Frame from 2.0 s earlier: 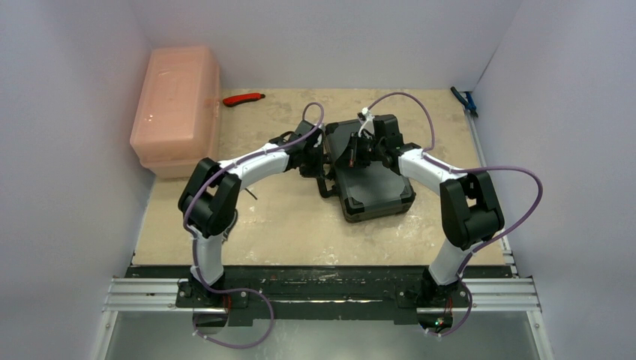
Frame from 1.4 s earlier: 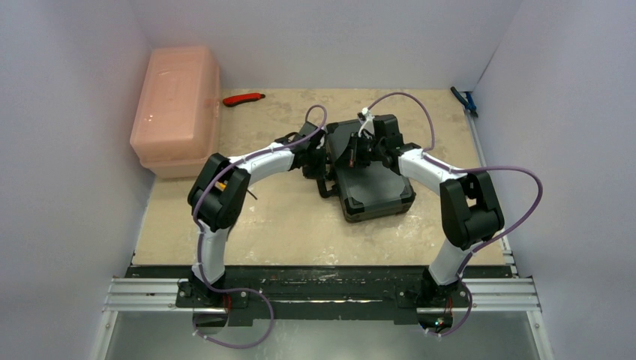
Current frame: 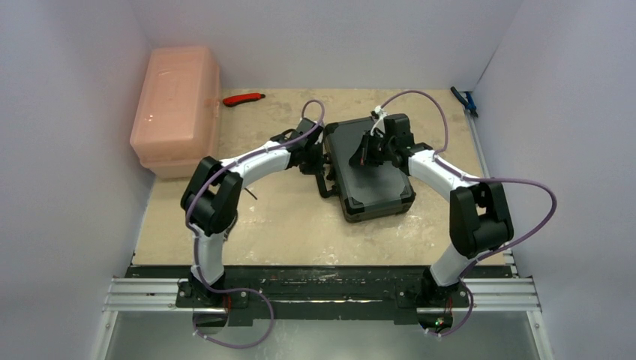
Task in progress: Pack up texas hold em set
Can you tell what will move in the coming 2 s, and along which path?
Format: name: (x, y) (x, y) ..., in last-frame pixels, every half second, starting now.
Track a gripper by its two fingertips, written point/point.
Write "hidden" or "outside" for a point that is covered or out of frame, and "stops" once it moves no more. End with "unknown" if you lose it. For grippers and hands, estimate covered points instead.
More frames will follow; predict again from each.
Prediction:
robot's left gripper: (322, 173)/(324, 173) (306, 155)/(315, 155) (273, 147)/(298, 150) (234, 143)/(269, 146) (215, 150)/(252, 156)
robot's right gripper: (350, 161)/(351, 161) (357, 154)/(362, 154) (358, 138)/(381, 136) (373, 129)/(400, 127) (389, 125)/(417, 128)

